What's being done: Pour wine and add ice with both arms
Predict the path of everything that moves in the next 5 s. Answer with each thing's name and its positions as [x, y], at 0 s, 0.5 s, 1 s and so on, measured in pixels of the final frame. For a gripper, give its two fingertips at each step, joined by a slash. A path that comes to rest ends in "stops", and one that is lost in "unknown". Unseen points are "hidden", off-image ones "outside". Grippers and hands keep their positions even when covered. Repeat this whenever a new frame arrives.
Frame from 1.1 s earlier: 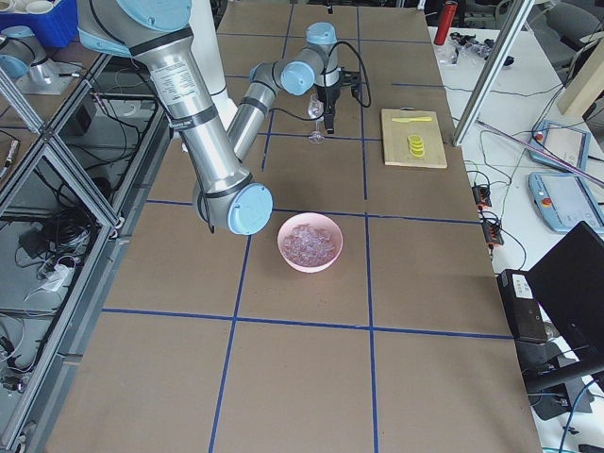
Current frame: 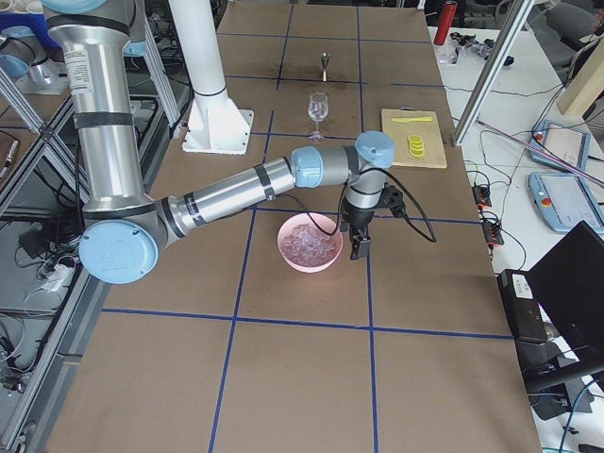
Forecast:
robot's right gripper: [343, 233]/[353, 258] [346, 251]/[353, 279] [350, 270]/[355, 302] [351, 286]/[357, 320] [354, 290]/[359, 324] [354, 293]/[359, 328] [352, 296]/[356, 330] stops

